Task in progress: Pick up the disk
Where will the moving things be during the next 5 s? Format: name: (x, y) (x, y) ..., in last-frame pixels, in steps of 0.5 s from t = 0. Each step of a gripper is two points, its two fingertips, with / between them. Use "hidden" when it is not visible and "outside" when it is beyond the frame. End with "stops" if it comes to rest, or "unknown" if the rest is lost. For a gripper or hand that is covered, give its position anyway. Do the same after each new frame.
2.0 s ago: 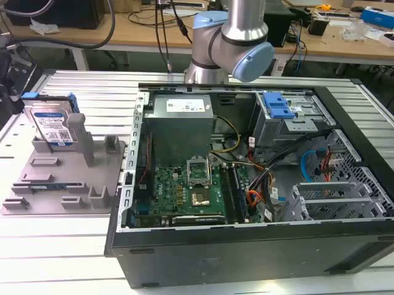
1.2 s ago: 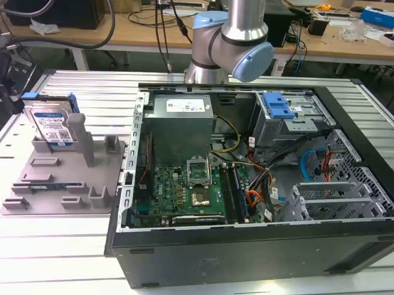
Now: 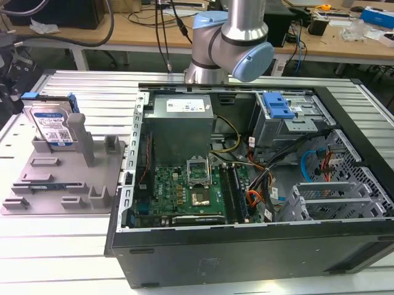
robot gripper: (17, 112)/(25, 100) (16, 113)/(25, 100) (15, 113)/(25, 100) (15, 114)/(24, 100) (15, 114)/(24, 101) (22, 112)/(17, 101) (25, 109)/(14, 102) (25, 107)/(13, 103) (24, 107)/(12, 107) (22, 107)/(10, 114) (20, 106)/(7, 121)

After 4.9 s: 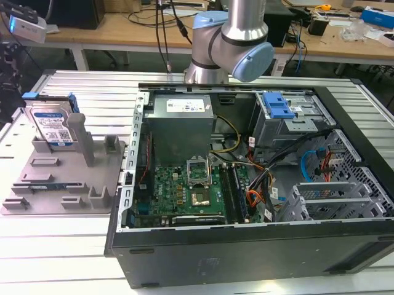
robot gripper: (20, 106)/(7, 120) (20, 106)/(7, 121) (18, 109)/(18, 105) (19, 107)/(29, 91) (25, 97)/(36, 83) (28, 94)/(39, 82) (26, 96)/(37, 83) (22, 99)/(33, 86) (23, 100)/(34, 87) (24, 102)/(35, 89) (26, 105)/(36, 92)

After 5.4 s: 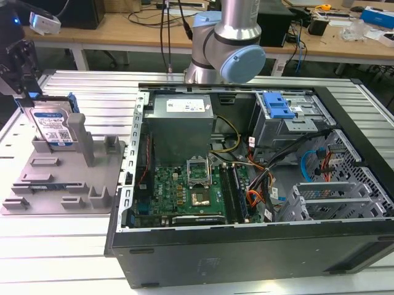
robot gripper: (27, 107)/(37, 93) (28, 108)/(38, 95) (29, 110)/(38, 97) (30, 112)/(39, 98) (30, 112)/(39, 99) (30, 113)/(40, 100) (31, 114)/(40, 100) stops

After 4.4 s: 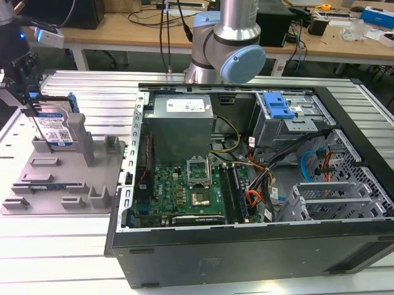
hard disk in blue caddy: (52, 121) (52, 121) (52, 121) (52, 121) (52, 121) (52, 121) (52, 121) (50, 118) (48, 115) (46, 110) (43, 102)
robot gripper: (31, 116)/(41, 103) (31, 117)/(41, 103) (32, 117)/(40, 104) (32, 117)/(39, 105) (32, 116)/(39, 106) (33, 116)/(38, 107) (33, 116)/(37, 108) (32, 114)/(36, 106) (30, 110)/(33, 101) (27, 104)/(31, 96) (22, 94)/(26, 86)

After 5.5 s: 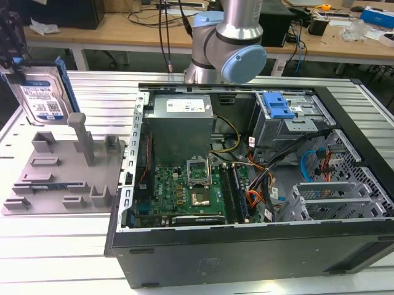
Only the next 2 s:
hard disk in blue caddy: (40, 93) (38, 84) (35, 74) (31, 60) (27, 44)
robot gripper: (17, 84)/(22, 76) (13, 73)/(17, 65) (9, 62)/(13, 54) (5, 46)/(8, 38) (1, 28)/(2, 21)

